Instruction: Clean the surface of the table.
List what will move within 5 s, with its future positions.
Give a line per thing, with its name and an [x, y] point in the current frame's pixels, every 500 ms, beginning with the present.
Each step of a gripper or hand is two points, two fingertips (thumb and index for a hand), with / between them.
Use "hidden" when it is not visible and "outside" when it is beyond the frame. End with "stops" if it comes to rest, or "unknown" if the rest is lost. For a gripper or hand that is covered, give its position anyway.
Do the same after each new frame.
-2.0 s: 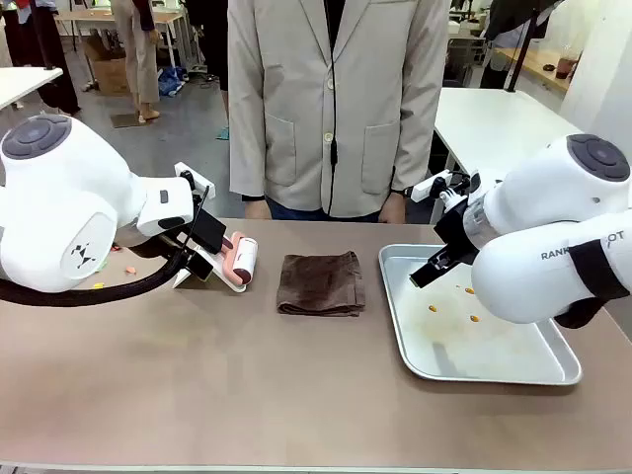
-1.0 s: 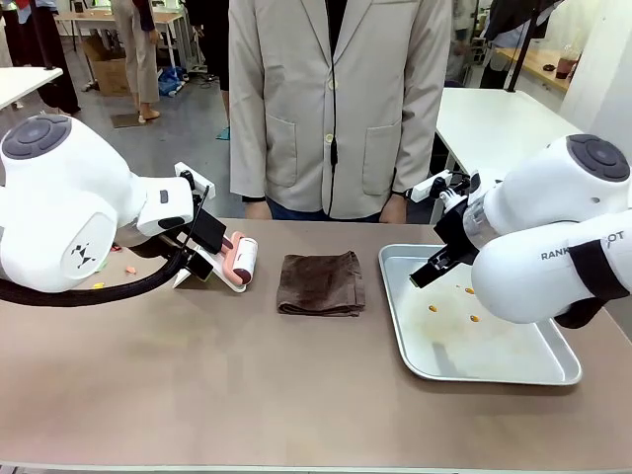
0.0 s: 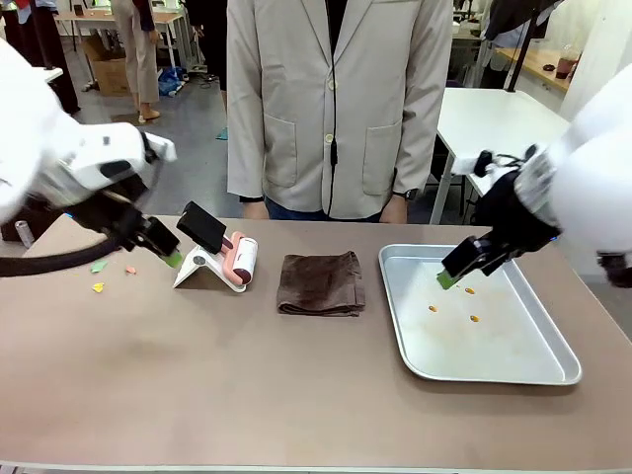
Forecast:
robot's left gripper: [177, 264]/[138, 248] [106, 209]/[75, 218] outside outside outside outside [77, 156]/[63, 187] [147, 178]/[122, 200] [161, 199]/[135, 219] [160, 200]/[134, 220] [173, 202]/[146, 223]
robot's right gripper: [480, 272]/[442, 282] [532, 222]/[504, 207] [630, 220]/outside [630, 250]/outside [628, 255]/outside [612, 249]/[625, 204] [515, 236]/[500, 203] [440, 233]/[402, 219] [408, 267]/[362, 255] [401, 267]/[355, 252] [396, 271]/[352, 258]

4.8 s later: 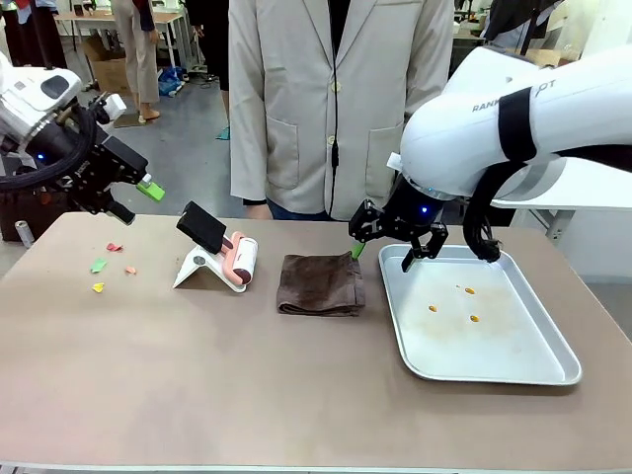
pink lint roller with black handle: [221, 244] [221, 244] [221, 244] [221, 244] [221, 244] [221, 244] [221, 244] [222, 244] [223, 243] [224, 237] [213, 218]
robot's left gripper: [162, 200]/[136, 221] [186, 200]/[157, 223] [197, 198]/[170, 224] [205, 206]/[178, 233] [209, 211]/[183, 237] [207, 213]/[182, 239] [202, 227]/[196, 234] [199, 229]/[199, 229] [202, 224]/[196, 230] [202, 220]/[196, 226] [194, 200]/[190, 207]
robot's right gripper: [401, 269]/[355, 254] [385, 271]/[341, 258] [369, 269]/[327, 257] [364, 269]/[323, 262] [364, 280]/[323, 276] [365, 283]/[324, 281] [359, 286]/[332, 285] [355, 287]/[332, 287] [344, 287]/[340, 287] [344, 286]/[341, 286] [340, 269]/[337, 268]

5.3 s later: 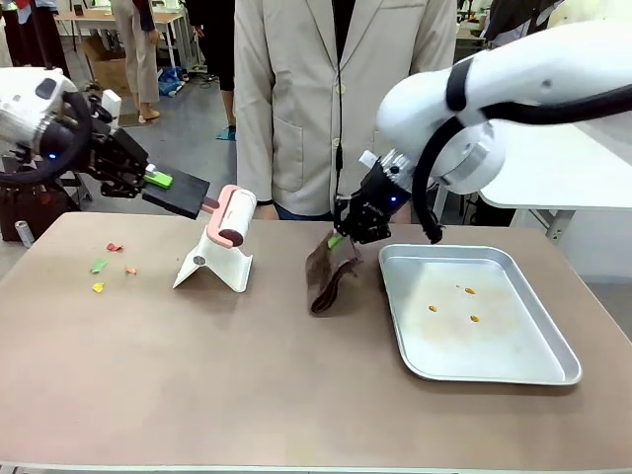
pink lint roller with black handle: [202, 203] [130, 180] [57, 168] [10, 214] [2, 218] stops
brown cloth: [330, 269] [388, 253] [477, 240] [546, 242] [564, 246] [564, 247] [564, 248] [564, 248] [563, 248] [553, 249] [523, 252]
hand on the right: [386, 225]/[395, 234] [385, 225]/[394, 234] [384, 224]/[393, 233] [383, 224]/[392, 233] [382, 224]/[391, 233] [380, 223]/[390, 232] [378, 222]/[389, 231] [392, 191]/[408, 213] [401, 204]/[431, 230] stops
robot's left gripper: [170, 186]/[168, 194] [96, 166]/[98, 177] outside outside outside outside stops
robot's right gripper: [333, 247]/[330, 245] [359, 218]/[358, 215] [489, 211]/[490, 207] [564, 212]/[567, 208] [573, 222]/[575, 218] [573, 221]/[575, 218] [573, 222]/[575, 218] [573, 222]/[575, 218] [573, 222]/[575, 218] [564, 224]/[566, 221] [524, 236]/[523, 234]

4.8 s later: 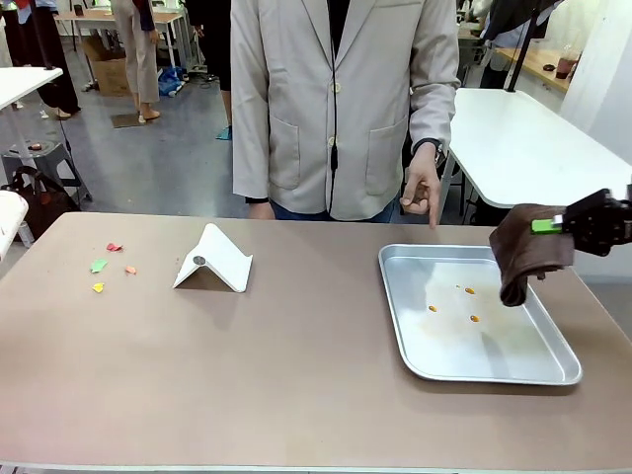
brown cloth: [527, 249] [517, 258] [531, 280] [521, 280] [504, 289] [500, 292] [496, 294] [496, 294] [485, 294] [456, 295] [428, 300]
hand on the left: [273, 226]/[265, 235] [272, 227]/[264, 236] [271, 228]/[263, 237] [267, 228]/[259, 237] [259, 228]/[251, 237] outside outside [238, 233]/[230, 242] [249, 230]/[241, 238] [265, 225]/[257, 234] [268, 224]/[260, 233]
hand on the right: [403, 203]/[433, 229] [403, 204]/[433, 231] [400, 207]/[431, 235] [398, 208]/[429, 236] [391, 205]/[420, 232] [383, 216]/[402, 234] [375, 226]/[384, 235] [373, 224]/[382, 233] [372, 222]/[381, 231] [377, 221]/[385, 230] [379, 222]/[388, 231]
robot's right gripper: [533, 231]/[533, 228] [521, 246]/[518, 246] [532, 265]/[529, 265] [519, 265]/[516, 265] [495, 276]/[493, 276] [479, 289]/[476, 289] [490, 294]/[487, 294] [492, 299]/[489, 299] [482, 299]/[480, 298] [449, 299]/[447, 298] [414, 306]/[412, 305]

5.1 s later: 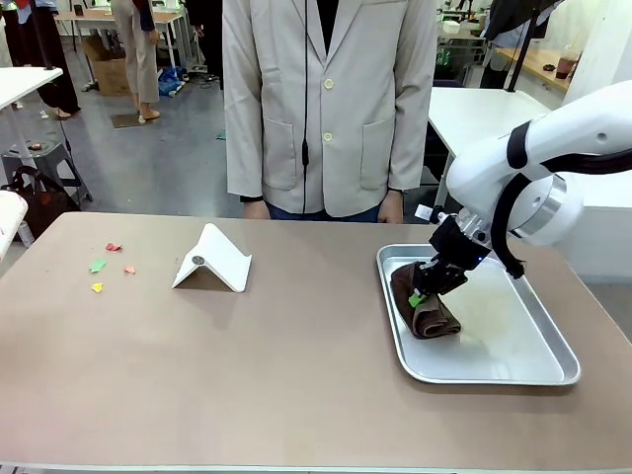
brown cloth: [424, 301] [433, 300] [470, 297] [487, 294] [488, 281] [512, 266] [550, 255] [589, 244] [603, 241] stops
robot's right gripper: [415, 306]/[413, 305] [430, 305]/[428, 305] [476, 302]/[473, 301] [498, 298]/[495, 297] [489, 281]/[486, 280] [499, 234]/[498, 231] [559, 207]/[561, 203] [622, 211]/[625, 207] [617, 217]/[620, 213] stops

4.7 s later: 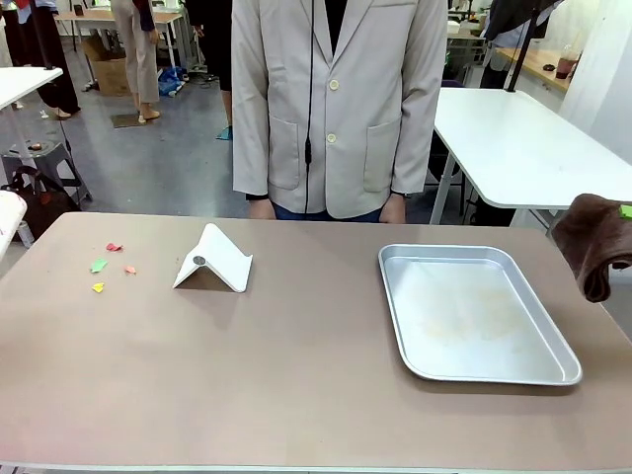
pink lint roller with black handle: [3, 220] [3, 220] [6, 225] [14, 238] [22, 252] [30, 268] [37, 277] [49, 275] [64, 268] [72, 260] [80, 252]
hand on the left: [274, 223]/[266, 232] [273, 223]/[265, 231] [272, 222]/[264, 231] [272, 223]/[264, 232] [272, 223]/[264, 231] [274, 221]/[266, 230] [278, 219]/[270, 227] [285, 217]/[277, 224] [287, 217]/[279, 224] [282, 218]/[274, 225] [277, 219]/[269, 227]
robot's left gripper: outside outside outside outside outside outside outside [1, 264]/outside [31, 258]/[26, 268] [62, 249]/[57, 258] [70, 243]/[66, 252]

